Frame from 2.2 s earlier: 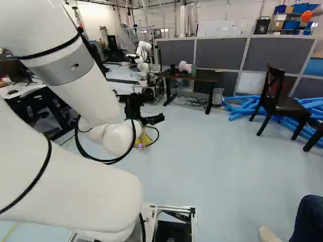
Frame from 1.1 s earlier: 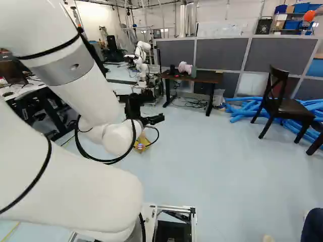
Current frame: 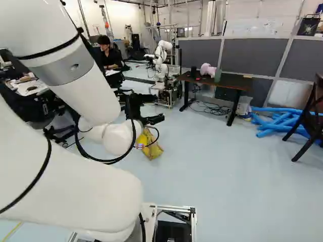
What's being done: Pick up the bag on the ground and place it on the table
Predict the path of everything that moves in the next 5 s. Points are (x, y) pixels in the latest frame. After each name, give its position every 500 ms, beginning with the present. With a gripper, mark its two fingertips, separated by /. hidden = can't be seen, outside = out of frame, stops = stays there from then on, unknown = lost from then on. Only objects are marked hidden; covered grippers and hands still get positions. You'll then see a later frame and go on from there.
yellow and tan tote bag: (149, 144) (154, 146) (156, 150) (155, 156) (154, 162) (153, 167) (153, 170) stops
black two-finger gripper: (164, 117)/(126, 119) (164, 117)/(126, 119) (164, 117)/(126, 119) (164, 117)/(126, 119) (164, 117)/(126, 119) (164, 117)/(127, 119) (165, 114)/(128, 117) (164, 115)/(130, 117) (163, 117)/(132, 119) (162, 119)/(133, 121) (161, 122)/(134, 124)

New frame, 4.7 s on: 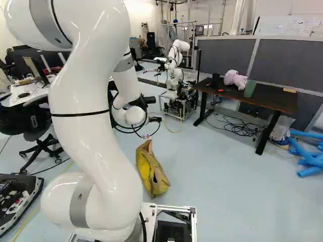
black two-finger gripper: (161, 119)/(134, 122) (161, 123)/(135, 126) (160, 128)/(136, 131) (159, 132)/(137, 137) (159, 137)/(138, 143) (159, 140)/(139, 148) (159, 144)/(140, 153) (160, 148)/(141, 158) (160, 152)/(142, 162) (160, 155)/(143, 164) (160, 158)/(143, 167)

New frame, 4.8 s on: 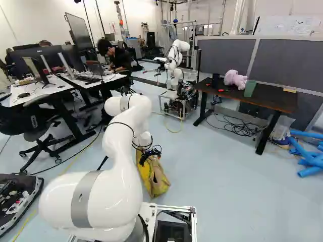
yellow and tan tote bag: (152, 170) (152, 171) (152, 171) (152, 171) (153, 170) (153, 168) (152, 168) (152, 167) (151, 166) (151, 164) (149, 163)
black two-finger gripper: (160, 157)/(143, 166) (159, 159)/(144, 167) (155, 163)/(149, 166) (153, 165)/(151, 166) (152, 163)/(150, 164) (151, 162)/(149, 163) (150, 161)/(148, 162) (149, 159)/(147, 160) (148, 158)/(146, 159) (149, 156)/(147, 157) (149, 155)/(147, 156)

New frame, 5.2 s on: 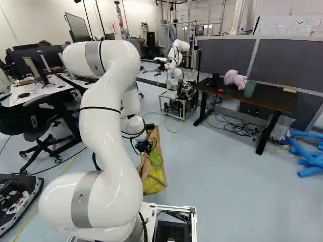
yellow and tan tote bag: (149, 162) (147, 161) (145, 159) (144, 157) (143, 153) (142, 151) (142, 149) (141, 146) (140, 143) (140, 139) (142, 135)
black two-finger gripper: (149, 154)/(147, 155) (148, 153)/(146, 154) (147, 152)/(145, 153) (145, 149)/(143, 150) (145, 145)/(143, 146) (144, 143)/(142, 144) (143, 139)/(141, 140) (143, 135)/(141, 136) (143, 132)/(141, 133) (143, 127)/(141, 128) (143, 120)/(141, 121)

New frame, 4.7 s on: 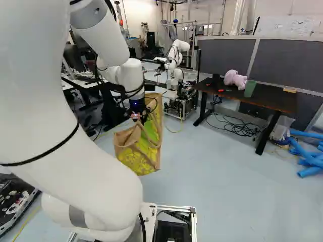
yellow and tan tote bag: (140, 138) (144, 133) (145, 131) (144, 129) (142, 125) (141, 118) (140, 114) (140, 114) (141, 114) (139, 114) (138, 113)
black two-finger gripper: (143, 125)/(140, 126) (144, 117)/(141, 118) (143, 111)/(140, 112) (141, 105)/(138, 106) (139, 98)/(136, 99) (138, 89)/(135, 90) (137, 84)/(134, 85) stops

